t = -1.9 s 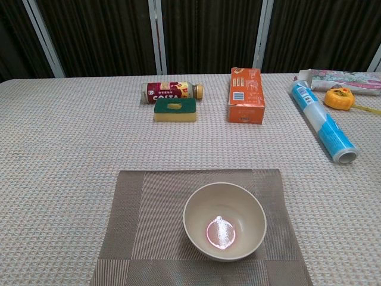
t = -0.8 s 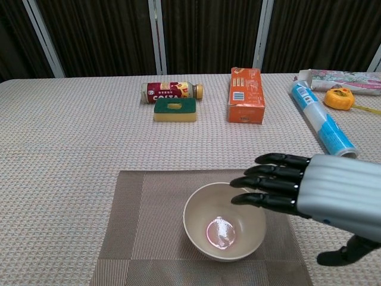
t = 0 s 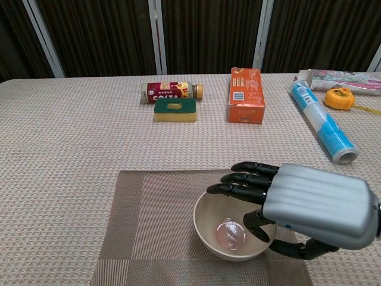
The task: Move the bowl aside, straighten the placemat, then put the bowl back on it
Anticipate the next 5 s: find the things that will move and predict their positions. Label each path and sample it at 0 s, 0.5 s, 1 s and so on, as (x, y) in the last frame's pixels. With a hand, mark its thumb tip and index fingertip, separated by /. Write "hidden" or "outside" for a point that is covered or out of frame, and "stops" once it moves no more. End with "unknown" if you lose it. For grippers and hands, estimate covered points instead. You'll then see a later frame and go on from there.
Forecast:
beige bowl: (235, 222) (256, 165) hidden hidden hidden hidden hidden hidden hidden hidden hidden
left robot hand: outside outside outside outside outside outside (8, 272)/(37, 232) (65, 285)/(88, 263) (82, 285)/(100, 270) (93, 283)/(106, 273) (96, 279)/(107, 271)
right robot hand: (271, 245)/(267, 240) (288, 188)/(285, 181) outside outside outside outside outside outside outside outside outside

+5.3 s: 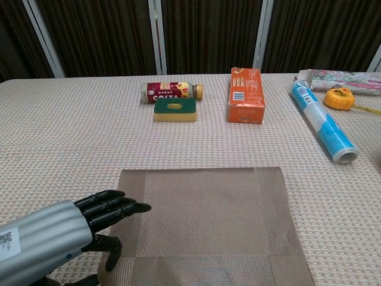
brown woven placemat: (204, 228) (205, 228) (204, 228) (207, 227) (208, 226) (208, 226) (201, 211) (186, 190) (178, 185) (180, 189) (180, 189)
left robot hand: (98, 278)/(108, 270) (104, 275)/(114, 266) (95, 263)/(105, 254) (104, 274)/(114, 265) (110, 276)/(118, 270) (119, 256)/(123, 254) (137, 154)/(140, 148) (112, 92)/(113, 87) outside outside outside
right robot hand: outside outside outside outside outside outside outside outside outside (380, 191)/(345, 131) (331, 263)/(251, 201)

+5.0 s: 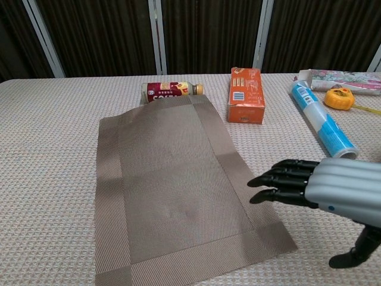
brown woven placemat: (180, 189) (180, 189) (179, 189) (181, 192) (212, 196) (255, 186) (256, 177) stops
left robot hand: outside outside outside outside outside outside outside outside (57, 182)/(88, 137) (80, 193)/(109, 153) (112, 208)/(139, 174)
right robot hand: (331, 263)/(251, 201) (298, 256)/(230, 204) (281, 245)/(228, 206) (273, 240)/(243, 218) (307, 221)/(296, 212) (350, 154)/(341, 150) (342, 107)/(296, 90) (364, 64)/(326, 34) outside outside outside

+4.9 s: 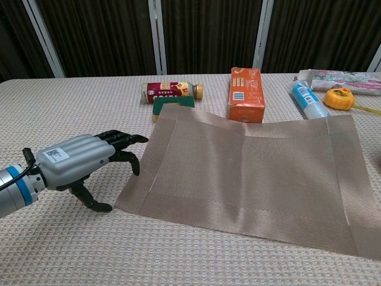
brown woven placemat: (254, 176) (254, 176) (254, 176) (256, 176) (244, 185) (213, 202) (188, 212) (172, 217) (166, 219) stops
green and yellow sponge: (173, 109) (173, 109) (173, 109) (173, 109) (170, 109) (165, 111) stops
left robot hand: (111, 209)/(137, 174) (119, 208)/(145, 175) (125, 201)/(147, 174) (133, 199)/(142, 188) (117, 198)/(123, 190) (75, 217)/(84, 208) (41, 249)/(53, 237) (17, 265)/(35, 245) (3, 218)/(17, 171) outside outside

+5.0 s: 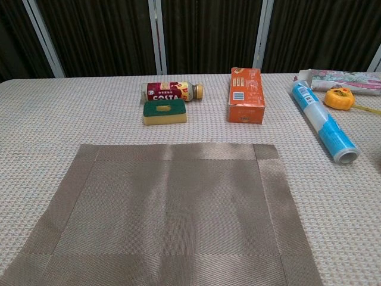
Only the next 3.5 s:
beige bowl: hidden hidden (380, 133) (334, 125) (242, 138) (180, 156) (170, 176) (179, 185)
right robot hand: outside outside outside outside (274, 134)/(263, 123) (207, 151)/(195, 140) (201, 182)/(170, 145) (215, 204)/(163, 136)

